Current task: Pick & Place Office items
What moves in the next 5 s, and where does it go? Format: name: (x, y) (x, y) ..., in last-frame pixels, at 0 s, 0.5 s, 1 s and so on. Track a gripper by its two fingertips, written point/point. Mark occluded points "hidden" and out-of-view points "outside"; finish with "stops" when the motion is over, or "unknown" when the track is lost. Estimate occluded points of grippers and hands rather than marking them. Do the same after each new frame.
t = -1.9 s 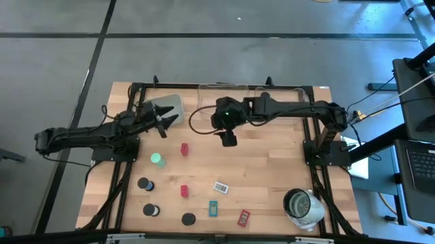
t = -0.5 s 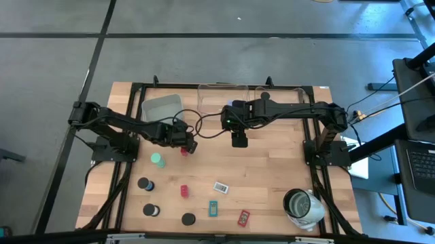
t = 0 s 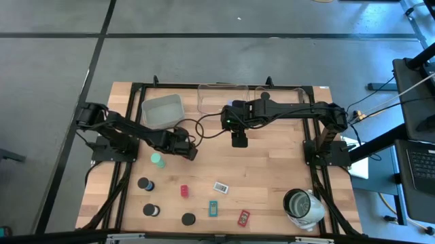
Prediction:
red block: hidden hidden hidden (211, 96) (215, 101) hidden hidden hidden (211, 104) stops
robot's left gripper: (180, 143)/(191, 149) (182, 145)/(188, 149) (200, 132)/(203, 136) (211, 96)/(213, 100) (218, 100)/(219, 104) (213, 101)/(215, 105) (213, 97)/(216, 104) (213, 96)/(215, 103) (206, 107)/(208, 112) (196, 124)/(198, 130) (197, 143)/(197, 149)
robot's right gripper: (233, 133)/(233, 121) (232, 133)/(232, 121) (234, 133)/(234, 121) (248, 132)/(249, 120) (251, 128)/(252, 116) (251, 127)/(252, 115) (251, 127)/(252, 115) (255, 128)/(257, 116) (258, 131)/(259, 121) (251, 141)/(254, 130) (247, 173)/(247, 160)

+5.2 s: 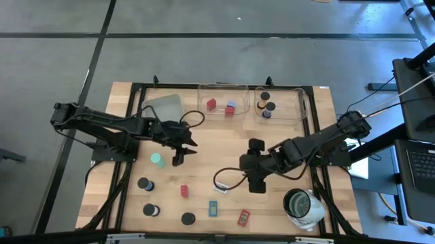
robot's left gripper: (197, 146)/(197, 152) (200, 147)/(199, 156) (214, 163)/(212, 175) (220, 174)/(217, 185) (223, 178)/(219, 189) (221, 179)/(216, 190) (220, 184)/(214, 195) (223, 186)/(215, 195) (219, 186)/(210, 194) (216, 190)/(212, 193) (218, 177)/(217, 179)

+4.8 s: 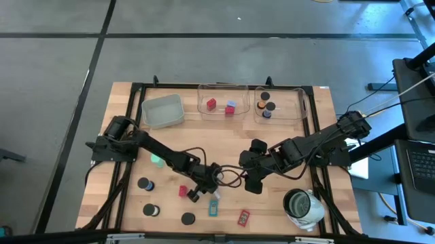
robot's left gripper: (216, 189)/(214, 191) (207, 149)/(207, 152) (172, 114)/(174, 116) (161, 111)/(163, 113) (160, 114)/(162, 115) (158, 112)/(162, 115) (172, 107)/(176, 111) (179, 120)/(181, 124) (179, 124)/(181, 128) (179, 127)/(181, 132) (179, 129)/(181, 134)
robot's right gripper: (242, 176)/(244, 161) (245, 177)/(248, 162) (245, 179)/(248, 163) (244, 177)/(247, 162) (244, 177)/(247, 162) (244, 177)/(247, 162) (237, 176)/(238, 159) (227, 189)/(222, 174) (222, 204)/(212, 193) (216, 213)/(207, 204) (217, 210)/(207, 201)

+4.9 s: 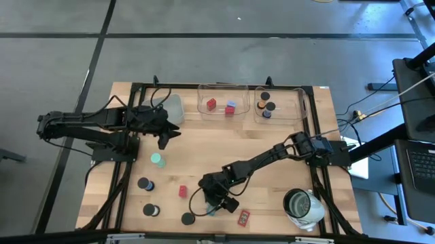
teal eraser: (211, 208) (213, 192) (215, 175) (216, 159) (214, 143) (212, 128) (211, 122) (207, 122) (192, 112) (181, 108) hidden
robot's left gripper: (179, 129)/(181, 134) (179, 130)/(181, 135) (179, 130)/(181, 135) (187, 126)/(189, 132) (203, 124)/(206, 131) (207, 118)/(210, 124) (209, 121)/(209, 123) (209, 123)/(209, 124) (185, 111)/(187, 112) (178, 106)/(180, 108) (156, 114)/(158, 116)
robot's right gripper: (216, 210)/(206, 202) (215, 207)/(209, 201) (219, 199)/(215, 192) (221, 153)/(220, 145) (217, 130)/(219, 122) (215, 125)/(216, 117) (215, 124)/(217, 116) (216, 132)/(220, 117) (245, 139)/(252, 125) (251, 143)/(259, 132) (249, 153)/(257, 141)

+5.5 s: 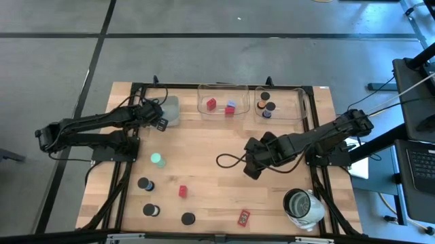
red eraser: (243, 218) (243, 218) (243, 218) (243, 218) hidden hidden hidden hidden (214, 121) stops
robot's left gripper: (154, 115)/(157, 117) (154, 112)/(160, 115) (169, 107)/(174, 111) (171, 108)/(177, 112) (171, 108)/(177, 112) (171, 108)/(177, 112) (175, 108)/(180, 112) (188, 114)/(191, 118) (199, 116)/(203, 121) (210, 117)/(213, 122) (213, 121)/(216, 125)
robot's right gripper: (248, 161)/(255, 149) (248, 165)/(254, 151) (246, 192)/(244, 177) (248, 213)/(238, 201) (248, 222)/(238, 211) (247, 220)/(238, 211) (242, 204)/(239, 198) (224, 143)/(225, 136) (214, 124)/(216, 117) stops

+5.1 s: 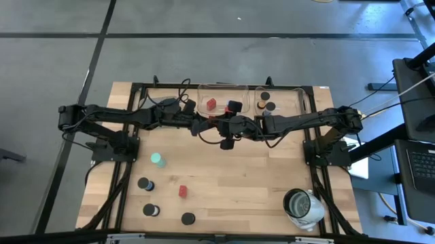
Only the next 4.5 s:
red eraser: (213, 121) (213, 120) (213, 120) (210, 115) (208, 109) (179, 102) hidden hidden (150, 121) (150, 121)
robot's left gripper: (213, 121)/(216, 125) (213, 122)/(215, 125) (214, 122)/(215, 124) (213, 120)/(214, 121) (204, 108)/(206, 109) (176, 100)/(178, 101) (158, 111)/(161, 112) (157, 113)/(159, 114) (157, 109)/(162, 111) (170, 110)/(175, 113)
robot's right gripper: (215, 124)/(216, 117) (215, 124)/(216, 117) (215, 124)/(217, 117) (218, 131)/(220, 118) (237, 134)/(240, 119) (244, 133)/(248, 121) (244, 130)/(248, 118) (244, 130)/(248, 118) (244, 130)/(248, 118) (240, 132)/(244, 120)

